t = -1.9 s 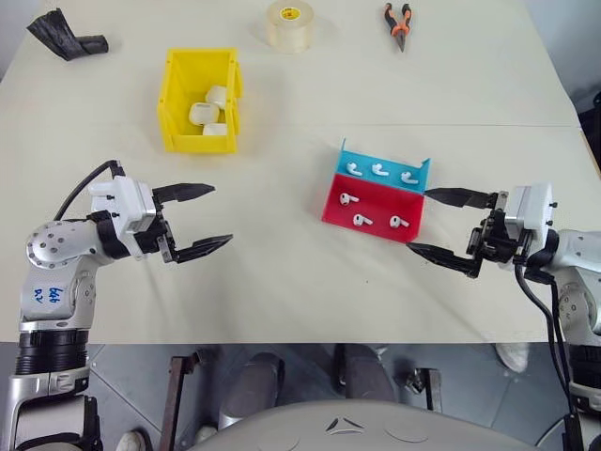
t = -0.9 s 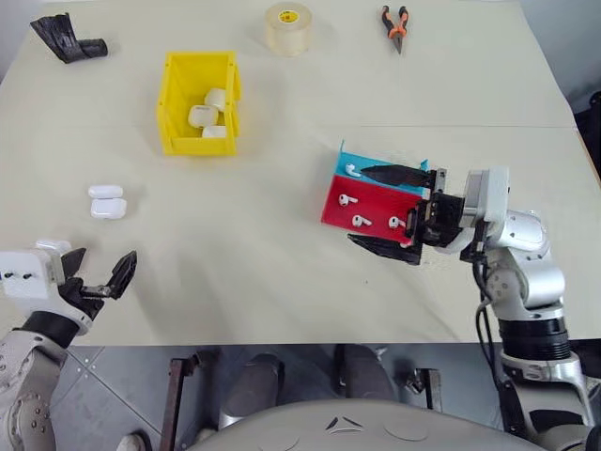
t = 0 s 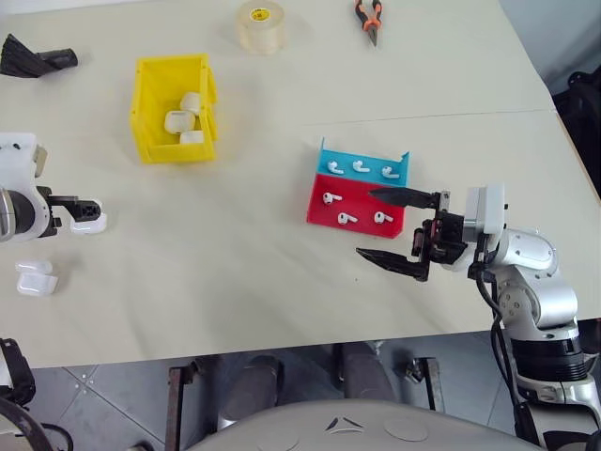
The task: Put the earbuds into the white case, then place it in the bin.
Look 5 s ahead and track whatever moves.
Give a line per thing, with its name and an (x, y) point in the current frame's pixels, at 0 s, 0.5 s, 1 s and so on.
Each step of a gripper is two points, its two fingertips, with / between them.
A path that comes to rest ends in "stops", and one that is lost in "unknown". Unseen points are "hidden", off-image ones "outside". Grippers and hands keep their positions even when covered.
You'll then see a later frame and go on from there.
white earbud case: (87, 218) (88, 216) (89, 214) (95, 168) (191, 207) (293, 247) (321, 245) (326, 250) (332, 255) (331, 260) (329, 261)
white earbud: (383, 218) (384, 218) (386, 218) (387, 219) (391, 219) (395, 220) (397, 221) (398, 220) (398, 219) hidden hidden
white earbud: (390, 173) (391, 174) (393, 174) (394, 174) (398, 175) (403, 176) (405, 177) hidden hidden hidden hidden
left gripper: (93, 204)/(100, 211) (100, 209)/(116, 217) (100, 213)/(112, 224) (94, 172)/(122, 183) (186, 198)/(210, 228) (288, 228)/(305, 273) (316, 227)/(331, 272) (322, 232)/(336, 277) (328, 236)/(341, 282) (327, 241)/(339, 287) (325, 243)/(337, 289)
right gripper: (368, 192)/(356, 249) (368, 192)/(355, 248) (369, 193)/(354, 249) (370, 194)/(356, 250) (396, 195)/(378, 251) (442, 210)/(418, 259) (449, 214)/(424, 256) (426, 213)/(409, 252) (404, 212)/(395, 248) (402, 208)/(394, 239) (401, 207)/(394, 233)

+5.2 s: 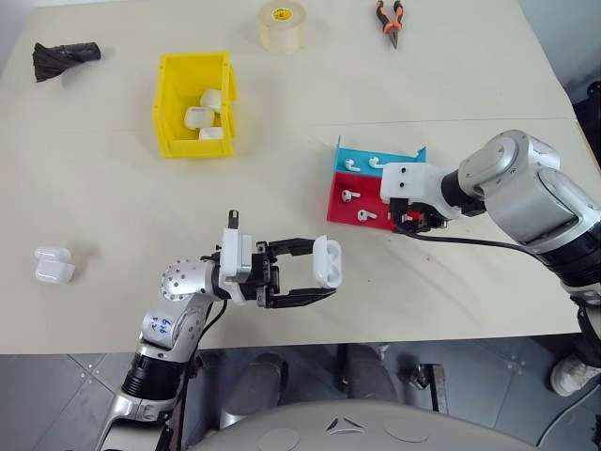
white earbud case: (328, 262) (327, 262) (325, 263) (324, 264) (326, 260) (331, 241) (330, 234) (334, 233) (333, 232) (330, 234) (331, 238)
white earbud: hidden hidden hidden hidden hidden (389, 190) (370, 183) (350, 206) (346, 212) (341, 218) (340, 227)
left gripper: (324, 244)/(336, 290) (323, 245)/(336, 290) (322, 246)/(335, 291) (320, 247)/(333, 292) (322, 243)/(335, 288) (327, 226)/(340, 272) (326, 222)/(338, 267) (330, 221)/(341, 266) (329, 220)/(341, 266) (327, 222)/(339, 267) (329, 225)/(339, 270)
right gripper: (401, 207)/(394, 230) (402, 211)/(398, 229) (402, 213)/(399, 226) (401, 213)/(398, 225) (399, 208)/(395, 220) (386, 183)/(380, 197) (370, 173)/(358, 191) (350, 193)/(339, 212) (346, 199)/(335, 217) (342, 202)/(332, 224) (360, 197)/(344, 238)

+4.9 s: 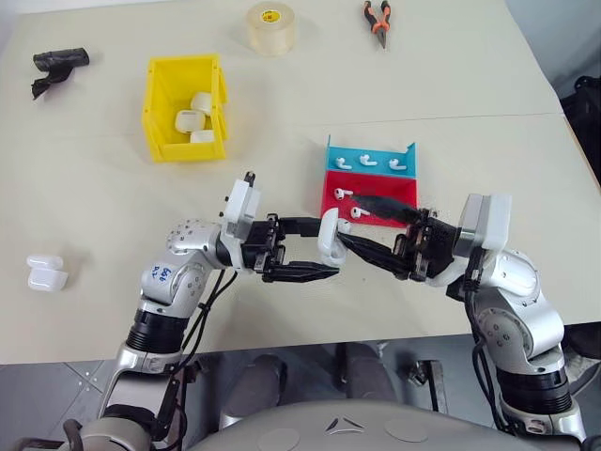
white earbud: (396, 165) (397, 165) (399, 165) (400, 164) (395, 166) (389, 168) (386, 168) (385, 168) (386, 160) (393, 134) (388, 148)
right gripper: (351, 196)/(336, 233) (395, 197)/(375, 256) (415, 160)/(396, 208) (423, 127)/(405, 165) (408, 137)/(396, 169) (394, 147)/(387, 173) (386, 155)/(382, 174) (385, 160)/(381, 174) (385, 155)/(382, 166) (391, 128)/(387, 141) (387, 140)/(379, 157)

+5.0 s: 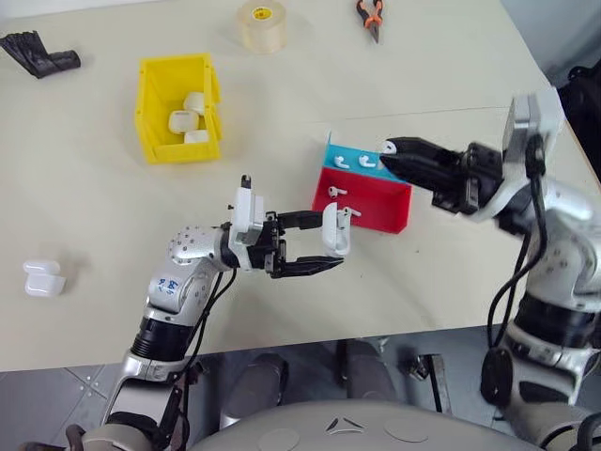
white earbud case: (336, 230) (339, 226) (338, 225) (338, 226) (338, 229) (339, 225) (339, 222) (284, 174) (204, 108) (186, 92) (193, 109)
white earbud: (388, 148) (359, 203) (349, 226) (346, 234) (344, 240) hidden hidden hidden hidden hidden hidden
left gripper: (332, 217)/(344, 260) (335, 214)/(347, 256) (336, 214)/(348, 256) (336, 214)/(347, 256) (334, 213)/(343, 257) (334, 209)/(341, 251) (333, 205)/(340, 245) (273, 167)/(295, 191) (190, 115)/(223, 118) (175, 106)/(206, 107) (179, 140)/(211, 165)
right gripper: (387, 140)/(379, 157) (358, 195)/(348, 211) (350, 216)/(342, 233) (352, 221)/(343, 246) (371, 214)/(356, 261) (372, 220)/(363, 248) (373, 227)/(370, 235) (405, 178)/(385, 212) (409, 165)/(377, 216) (410, 163)/(378, 214) (410, 172)/(382, 225)

